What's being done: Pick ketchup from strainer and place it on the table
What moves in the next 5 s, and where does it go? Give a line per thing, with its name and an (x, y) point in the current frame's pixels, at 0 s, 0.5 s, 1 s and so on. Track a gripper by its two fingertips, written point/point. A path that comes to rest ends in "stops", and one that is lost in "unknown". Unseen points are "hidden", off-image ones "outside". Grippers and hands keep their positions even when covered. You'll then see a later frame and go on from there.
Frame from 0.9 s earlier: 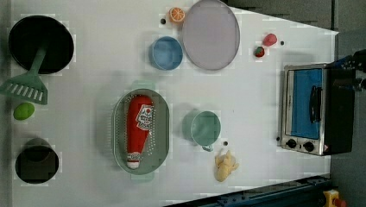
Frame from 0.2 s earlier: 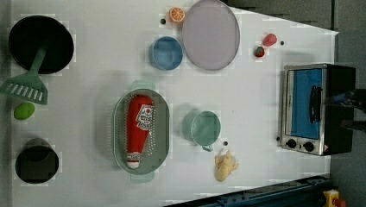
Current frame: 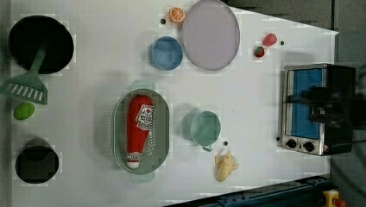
red plush ketchup bottle: (140, 129) (140, 129) (140, 129) (140, 129) (138, 128) (134, 127) (149, 129) (184, 113) (234, 85) (271, 92) (259, 103)
black robot gripper: (286, 99)/(310, 117) (203, 120)/(230, 128) (148, 130)/(174, 134) (124, 131)/(147, 133) (125, 128)/(144, 129) (124, 128)/(141, 128) (139, 129)/(155, 130) (174, 111)/(192, 113) (227, 80)/(243, 89) (266, 85)/(280, 97) (255, 98)/(267, 109)

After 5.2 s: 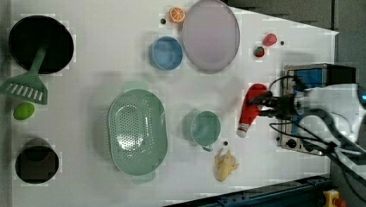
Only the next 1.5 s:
red plush ketchup bottle: (252, 108) (236, 109) stops
black robot gripper: (248, 102)/(259, 113) (230, 104)/(246, 116) (272, 87)/(290, 102) (351, 71)/(361, 98)

